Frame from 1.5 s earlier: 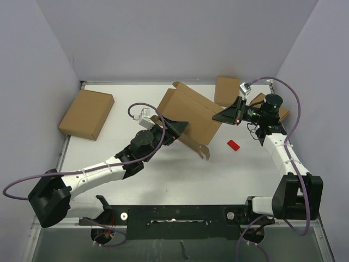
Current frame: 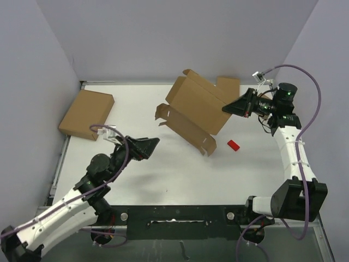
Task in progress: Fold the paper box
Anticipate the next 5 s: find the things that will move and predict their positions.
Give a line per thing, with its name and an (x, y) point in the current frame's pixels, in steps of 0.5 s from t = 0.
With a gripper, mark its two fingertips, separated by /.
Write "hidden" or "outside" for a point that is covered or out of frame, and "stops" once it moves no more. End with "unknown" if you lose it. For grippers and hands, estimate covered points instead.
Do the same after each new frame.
foldable brown cardboard box: (194, 111) (193, 115) (193, 118) (191, 122) (187, 127) (182, 138) (181, 143) (183, 144) (184, 146) (186, 147) (189, 147)
robot's left gripper: (148, 137)/(158, 138) (132, 137)/(147, 137) (146, 130)/(157, 134) (153, 125)/(156, 126) (149, 133)/(150, 134) (147, 150)/(148, 150) (143, 156)/(144, 156) (137, 159)/(146, 159) (145, 183)/(153, 178) (153, 176)/(161, 170) (157, 172)/(165, 166)
robot's right gripper: (223, 108)/(223, 108) (221, 114)/(221, 114) (220, 115)/(221, 115) (220, 114)/(221, 114) (218, 115)/(218, 115) (207, 124)/(207, 124) (207, 124)/(207, 124) (207, 124)/(207, 123) (209, 126)/(209, 126) (211, 127)/(211, 127) (218, 130)/(219, 130)

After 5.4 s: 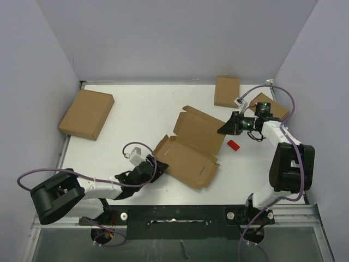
foldable brown cardboard box: (193, 147) (193, 147) (193, 148) (193, 147) (194, 146) (195, 144) (196, 143) (195, 145) (191, 147) (188, 144) (184, 140)
robot's left gripper: (161, 170)/(167, 165) (165, 166)/(169, 164) (162, 169)/(167, 165) (165, 170)/(169, 166) (168, 164)/(170, 162) (170, 162)/(172, 160) (170, 160)/(174, 159) (162, 162)/(174, 159) (145, 146)/(159, 148) (154, 143)/(159, 144) (151, 147)/(151, 148)
robot's right gripper: (218, 131)/(218, 131) (218, 131)/(218, 131) (218, 132)/(218, 132) (218, 132)/(218, 132) (217, 132)/(218, 131) (216, 132)/(217, 132) (215, 132)/(216, 132) (219, 132)/(219, 132) (218, 133)/(218, 133) (216, 132)/(216, 131) (210, 125)/(210, 124)

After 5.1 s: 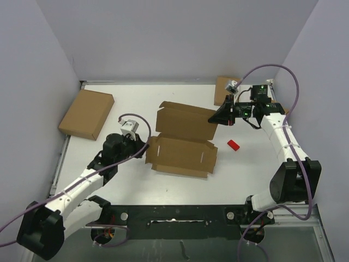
foldable brown cardboard box: (183, 139) (181, 137) (180, 142) (180, 145) (180, 148) (179, 151) stops
robot's left gripper: (148, 144)/(149, 145) (148, 143)/(149, 143) (148, 150)/(149, 150) (149, 153)/(150, 154) (150, 159)/(151, 160) (149, 168)/(153, 170) (143, 169)/(148, 171) (134, 157)/(138, 159) (141, 160)/(144, 162) (150, 167)/(153, 169) (150, 167)/(155, 171)
robot's right gripper: (208, 120)/(208, 119) (201, 118)/(201, 117) (200, 127)/(200, 126) (201, 131)/(201, 131) (201, 135)/(201, 135) (199, 141)/(199, 140) stops

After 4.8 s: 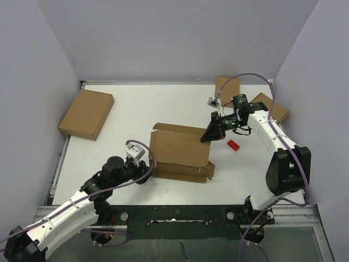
robot's left gripper: (150, 168)/(154, 171) (141, 158)/(152, 164) (135, 163)/(140, 164) (145, 169)/(150, 171) (150, 163)/(155, 167) (150, 164)/(156, 169) (152, 169)/(158, 175) (153, 171)/(159, 177) (154, 168)/(160, 173) (156, 165)/(157, 165) (154, 160)/(155, 161)

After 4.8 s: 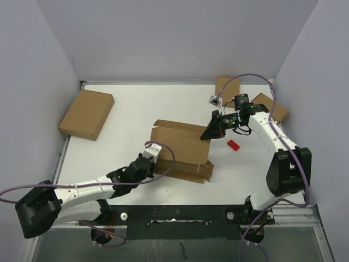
foldable brown cardboard box: (181, 151) (180, 150) (179, 149) (179, 149) (182, 150) (189, 151) (200, 147) (197, 144) (186, 140) (182, 136) (181, 138)
robot's left gripper: (154, 161)/(155, 162) (153, 157)/(157, 159) (152, 159)/(156, 161) (153, 158)/(154, 159) (150, 157)/(159, 160) (148, 157)/(163, 166) (148, 144)/(161, 147) (148, 142)/(159, 143) (140, 131)/(154, 135) (140, 121)/(151, 126) (152, 119)/(155, 122)
robot's right gripper: (200, 138)/(201, 137) (200, 136)/(200, 136) (200, 136)/(200, 136) (200, 136)/(200, 136) (200, 136)/(201, 135) (209, 135)/(209, 135) (224, 133)/(224, 132) (222, 131)/(222, 130) (205, 124)/(206, 123) (202, 123)/(202, 122) (200, 123)/(200, 122)

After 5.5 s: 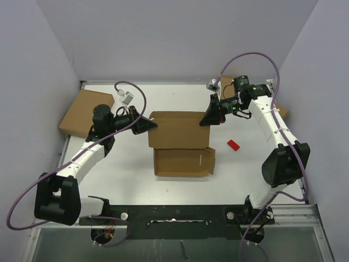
foldable brown cardboard box: (181, 144) (176, 141) (171, 141) (170, 145) (170, 148) (170, 148) (170, 148) (169, 146) (169, 143) stops
robot's left gripper: (157, 124)/(157, 124) (152, 126)/(152, 126) (146, 126)/(147, 126) (144, 131)/(145, 131) (144, 135)/(144, 135) (143, 135)/(144, 135) (144, 135)/(144, 135) (142, 133)/(142, 133) (141, 130)/(142, 130) (143, 129)/(143, 129) (144, 129)/(144, 129)
robot's right gripper: (199, 124)/(199, 123) (214, 120)/(217, 109) (216, 129)/(219, 117) (207, 138)/(211, 129) (200, 147)/(204, 142) (198, 151)/(202, 147) (197, 152)/(198, 152) (199, 147)/(200, 146) (198, 146)/(199, 145) (197, 146)/(198, 145) (196, 149)/(198, 147)

